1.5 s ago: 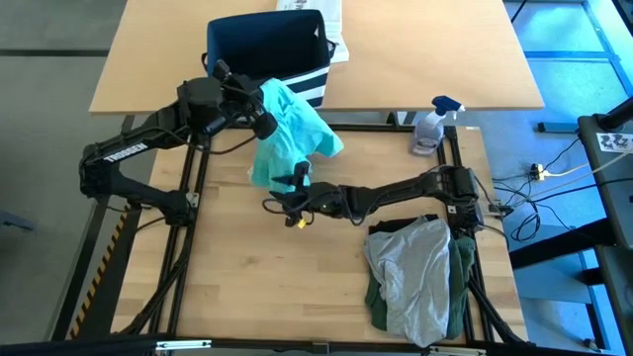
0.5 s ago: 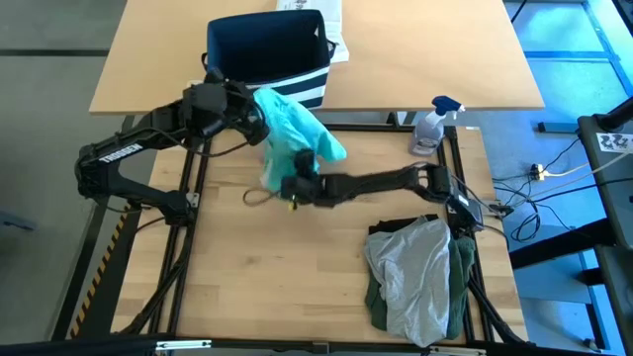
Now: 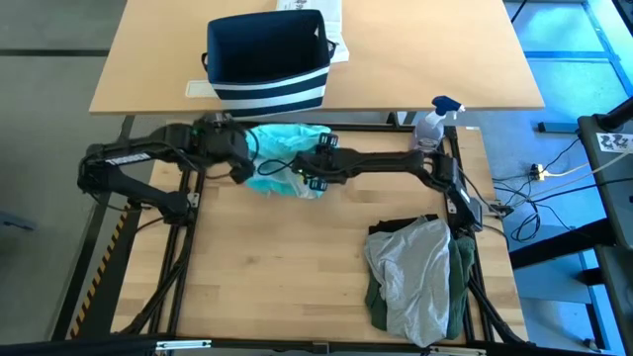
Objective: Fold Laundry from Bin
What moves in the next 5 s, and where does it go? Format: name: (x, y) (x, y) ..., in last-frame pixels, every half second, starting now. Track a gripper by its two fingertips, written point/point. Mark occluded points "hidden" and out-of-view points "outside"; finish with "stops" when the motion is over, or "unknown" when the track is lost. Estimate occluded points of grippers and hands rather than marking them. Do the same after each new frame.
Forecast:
turquoise shorts: (285, 159) (288, 161) (291, 163) (292, 163) (293, 163) (293, 163) (294, 163) (293, 163) (292, 162) (295, 161) (298, 168)
robot's left gripper: (239, 142)/(239, 142) (241, 168)/(241, 168) (246, 167)/(247, 168) (246, 167)/(246, 168) (246, 168)/(246, 168) (246, 169)/(247, 170) (247, 171)/(247, 171) (247, 171)/(247, 171) (247, 171)/(247, 172) (233, 170)/(233, 170) (235, 164)/(237, 167)
robot's right gripper: (318, 161)/(320, 152) (318, 177)/(323, 169) (312, 194)/(317, 186) (323, 188)/(328, 181) (326, 188)/(331, 180) (324, 193)/(331, 180) (326, 193)/(332, 181) (329, 184)/(336, 172) (329, 178)/(333, 171) (333, 152)/(333, 152) (345, 141)/(345, 141)

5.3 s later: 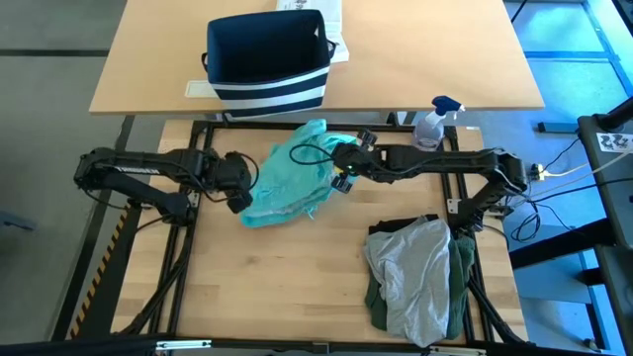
turquoise shorts: (295, 177) (295, 177) (296, 177) (296, 177) (296, 170) (299, 143) (292, 129) (294, 118) (299, 146) (302, 168) (305, 190)
robot's left gripper: (233, 175)/(240, 184) (243, 222)/(252, 230) (236, 216)/(246, 223) (234, 211)/(245, 217) (239, 201)/(239, 201) (217, 127)/(217, 127) (201, 89)/(201, 89) (202, 71)/(202, 71) (233, 137)/(233, 137) (255, 187)/(255, 187) (239, 240)/(239, 240)
robot's right gripper: (340, 155)/(340, 154) (339, 157)/(339, 157) (338, 157)/(338, 157) (338, 159)/(338, 159) (342, 150)/(342, 150) (371, 95)/(371, 95) (392, 78)/(392, 78) (391, 63)/(391, 63) (375, 139)/(375, 139) (371, 191)/(371, 191) (369, 211)/(369, 211)

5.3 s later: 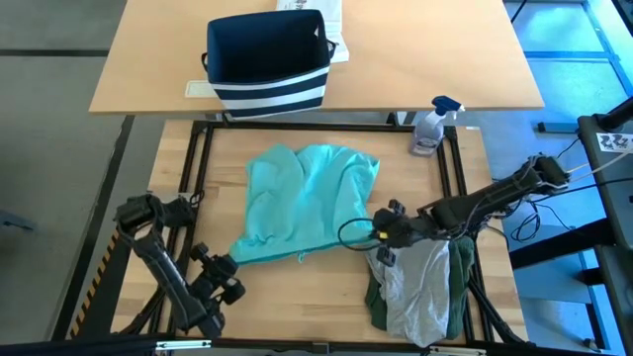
turquoise shorts: (307, 204) (307, 212) (307, 214) (307, 214) (296, 215) (286, 216) (278, 218) (278, 218) (278, 218) (287, 222) (292, 223)
robot's left gripper: (229, 253)/(229, 253) (232, 266)/(238, 279) (239, 212)/(247, 224) (265, 223)/(268, 233) (241, 244)/(244, 253) (241, 212)/(247, 220) (229, 169)/(238, 175) (237, 157)/(245, 161) (243, 164)/(250, 169) (241, 149)/(248, 155) (234, 151)/(239, 157)
robot's right gripper: (368, 235)/(368, 235) (364, 261)/(364, 249) (349, 232)/(352, 214) (356, 164)/(359, 159) (369, 178)/(369, 177) (363, 160)/(363, 159) (327, 143)/(328, 142) (312, 187)/(312, 186) (307, 230)/(307, 230) (337, 251)/(337, 251) (342, 247)/(342, 247)

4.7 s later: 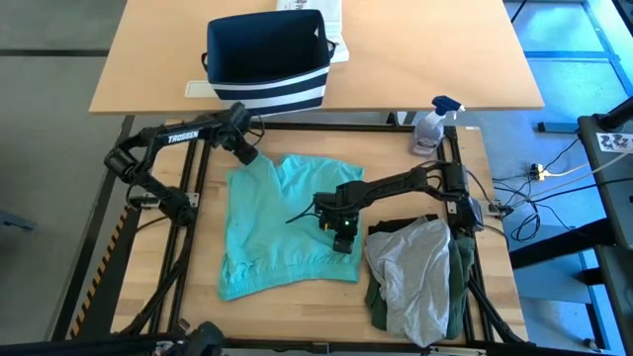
turquoise shorts: (291, 223) (292, 223) (294, 223) (294, 223) (293, 223) (294, 218) (295, 213) stops
robot's left gripper: (236, 145)/(243, 151) (229, 165)/(234, 171) (224, 172)/(231, 180) (228, 176)/(232, 182) (227, 178)/(227, 178) (228, 151)/(228, 151) (232, 143)/(233, 152) (257, 160)/(258, 171) (298, 199)/(296, 212) (323, 255)/(319, 267) (318, 266)/(313, 277)
robot's right gripper: (343, 251)/(343, 251) (342, 247)/(342, 247) (346, 248)/(346, 248) (346, 248)/(346, 248) (346, 248)/(346, 248) (346, 248)/(346, 248) (346, 248)/(346, 248) (334, 235)/(335, 232) (354, 181)/(356, 177) (366, 174)/(368, 170) (366, 174)/(368, 170)

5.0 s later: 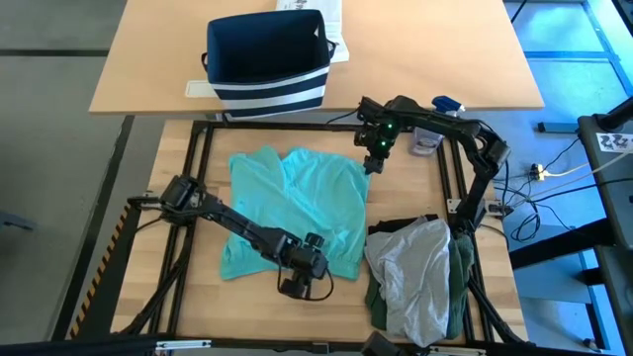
turquoise shorts: (296, 212) (294, 212) (292, 212) (290, 212) (292, 209) (294, 212) (295, 212) (295, 212) (290, 215) (284, 219) (278, 222)
robot's left gripper: (318, 266)/(313, 277) (297, 273)/(295, 285) (262, 257)/(262, 258) (232, 246)/(232, 246) (227, 207)/(227, 207) (239, 197)/(239, 197) (281, 229)/(281, 229) (304, 258)/(304, 258) (265, 275)/(265, 275) (238, 257)/(238, 258) (235, 271)/(236, 276)
robot's right gripper: (366, 174)/(368, 170) (351, 174)/(351, 169) (348, 181)/(348, 180) (356, 186)/(356, 186) (358, 217)/(358, 217) (348, 231)/(348, 231) (329, 179)/(329, 179) (312, 172)/(312, 172) (330, 172)/(330, 172) (337, 175)/(337, 175) (332, 182)/(332, 182)

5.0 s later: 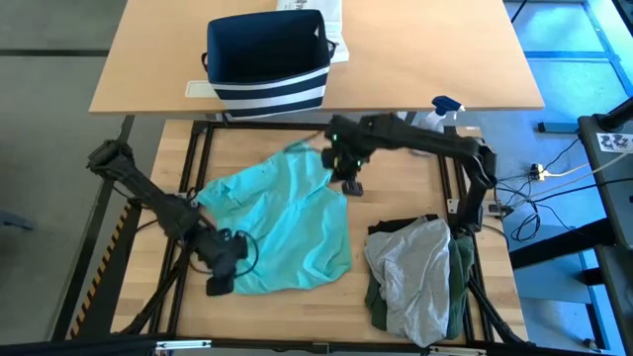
robot's left gripper: (235, 271)/(236, 276) (225, 282)/(225, 285) (223, 298)/(221, 305) (227, 283)/(223, 299) (223, 274)/(222, 290) (225, 288)/(225, 289) stops
robot's right gripper: (332, 182)/(332, 182) (332, 213)/(332, 213) (332, 214)/(332, 213) (331, 213)/(331, 213) (334, 245)/(334, 244) (338, 286)/(338, 283) (335, 277)/(338, 265) (339, 277)/(342, 266) (344, 281)/(344, 275) (354, 282)/(354, 282) (370, 301)/(370, 299)

